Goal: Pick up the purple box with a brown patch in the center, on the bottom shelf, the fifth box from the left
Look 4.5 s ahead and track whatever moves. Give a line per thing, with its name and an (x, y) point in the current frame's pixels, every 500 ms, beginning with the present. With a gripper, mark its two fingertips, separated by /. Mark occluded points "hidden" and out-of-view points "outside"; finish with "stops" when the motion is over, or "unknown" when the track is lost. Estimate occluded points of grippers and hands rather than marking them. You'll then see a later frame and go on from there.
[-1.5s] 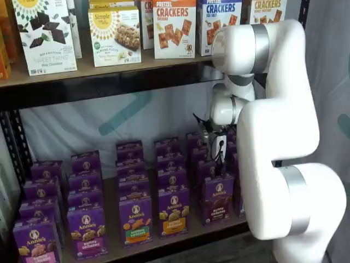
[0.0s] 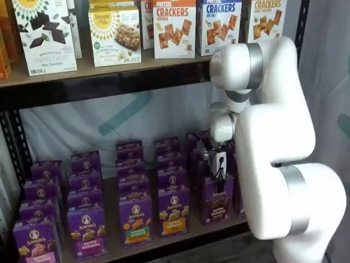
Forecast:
purple box with brown patch: (218, 200) (218, 200) (218, 200) (218, 200) (217, 200) (216, 199) (216, 199) (215, 204) (215, 215) (215, 221)
robot gripper: (220, 192)/(215, 183) (220, 192)/(216, 184) (220, 192)/(216, 186) (219, 192)/(216, 187) (219, 192)/(215, 187) (218, 192)/(215, 186) (217, 191)/(214, 185) (217, 196)/(214, 190) (217, 205)/(214, 199) (216, 210)/(213, 204)

